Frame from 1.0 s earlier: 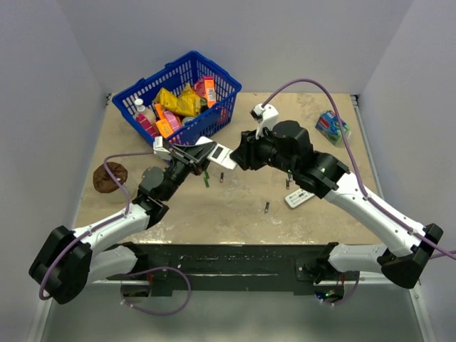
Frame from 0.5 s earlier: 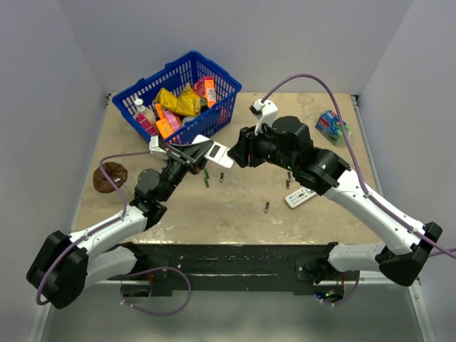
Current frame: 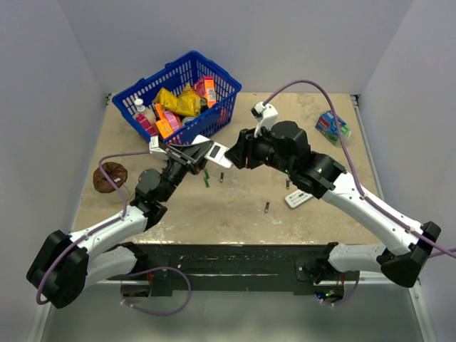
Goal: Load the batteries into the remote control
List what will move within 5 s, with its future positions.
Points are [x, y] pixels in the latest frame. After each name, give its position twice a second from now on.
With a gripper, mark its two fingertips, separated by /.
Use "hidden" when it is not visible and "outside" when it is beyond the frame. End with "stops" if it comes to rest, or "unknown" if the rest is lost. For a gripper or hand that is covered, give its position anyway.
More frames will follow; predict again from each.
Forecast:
white remote control with red face: [213, 152] [216, 155] [217, 155] [223, 160] [226, 165] [227, 168] [226, 178] [226, 180] [226, 179] [225, 179] [203, 192]
robot's left gripper: [214, 143]/[213, 141] [217, 146]/[216, 144] [217, 146]/[217, 144] [223, 153]/[223, 152] [230, 157]/[231, 155] [231, 160]/[232, 158] [227, 172]/[229, 171] [229, 174]/[231, 172] [230, 172]/[232, 171] [228, 173]/[230, 171] [201, 183]/[205, 183]
robot's right gripper: [227, 153]/[237, 149] [226, 151]/[236, 148] [223, 148]/[240, 143] [242, 165]/[253, 141] [239, 188]/[238, 172] [239, 189]/[236, 175] [236, 190]/[238, 171] [237, 206]/[237, 187] [232, 200]/[232, 182] [229, 201]/[230, 183] [235, 195]/[244, 176]

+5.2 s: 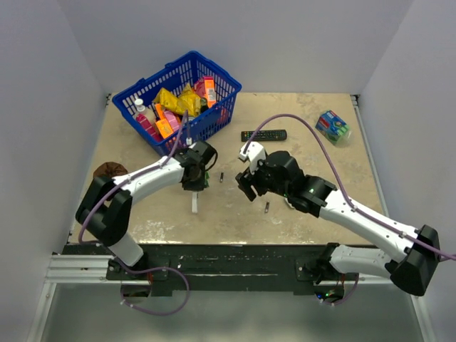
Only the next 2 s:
white remote control with red face: [195, 197] [196, 205] stops
robot's left gripper: [194, 189]/[198, 189] [193, 197]/[200, 201] [206, 194]/[224, 201] [159, 144]/[183, 137] [94, 133]/[124, 121]
robot's right gripper: [239, 185]/[253, 170] [261, 166]/[281, 160] [268, 162]/[295, 156] [285, 158]/[312, 159] [299, 147]/[327, 154]

